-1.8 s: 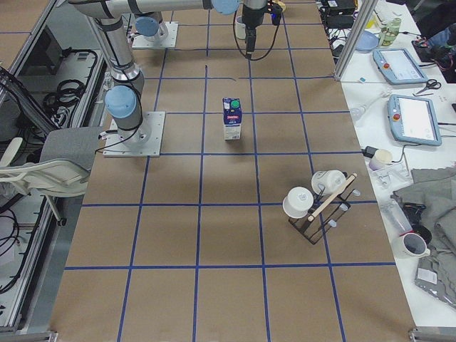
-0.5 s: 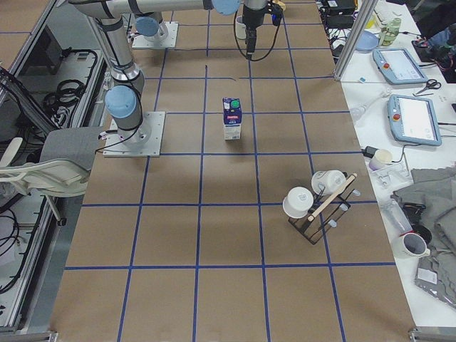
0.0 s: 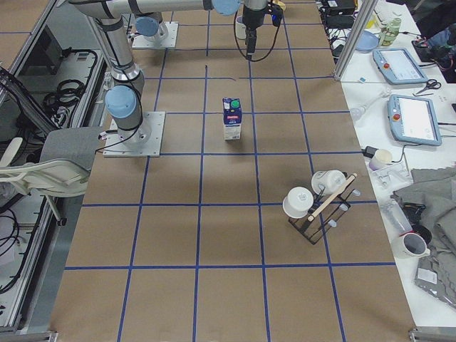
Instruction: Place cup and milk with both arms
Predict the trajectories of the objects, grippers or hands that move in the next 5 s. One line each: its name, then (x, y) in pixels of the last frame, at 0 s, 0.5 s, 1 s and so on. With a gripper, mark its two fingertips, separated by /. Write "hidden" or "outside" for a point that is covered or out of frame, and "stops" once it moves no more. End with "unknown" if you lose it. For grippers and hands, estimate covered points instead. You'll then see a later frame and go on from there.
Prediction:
blue and white milk carton: (232, 118) (232, 118) (232, 118) (232, 118) (232, 118) (232, 118) (232, 118) (232, 118) (233, 119) (234, 120) (235, 108)
left gripper: (249, 58)/(250, 54) (249, 58)/(250, 54) (249, 58)/(249, 54) (249, 59)/(250, 55) (251, 63)/(252, 58) (249, 87)/(254, 80) (242, 100)/(246, 93) (235, 113)/(238, 106) (235, 114)/(238, 107) (236, 115)/(239, 108) (237, 100)/(239, 94)
right gripper: outside outside outside outside outside outside outside (244, 15)/(244, 11) (244, 18)/(244, 14) (243, 21)/(243, 18) (247, 30)/(247, 26)

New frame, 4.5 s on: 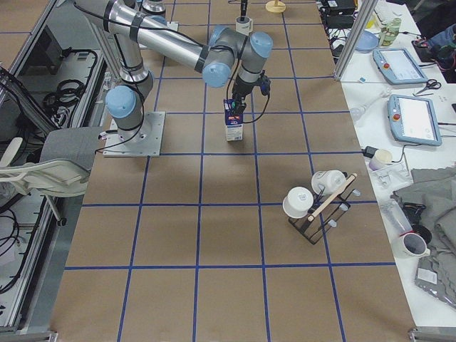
blue and white milk carton: (234, 120) (235, 108) (236, 96) (237, 84) (238, 81) (238, 78) (239, 76) (242, 73) stops
white cup: (244, 26) (247, 35) (250, 43) (254, 51) (252, 59) (250, 66) stops
left gripper: (236, 115)/(239, 108) (237, 100)/(239, 94) (238, 86)/(240, 80) (239, 71)/(240, 66) (240, 68)/(241, 63) (240, 65)/(241, 60) (242, 62)/(243, 57) (245, 60)/(245, 55) (246, 60)/(247, 55) stops
right gripper: (243, 21)/(243, 18) (247, 30)/(247, 26) (250, 38)/(250, 34) (254, 46)/(254, 43) outside outside outside outside outside outside outside

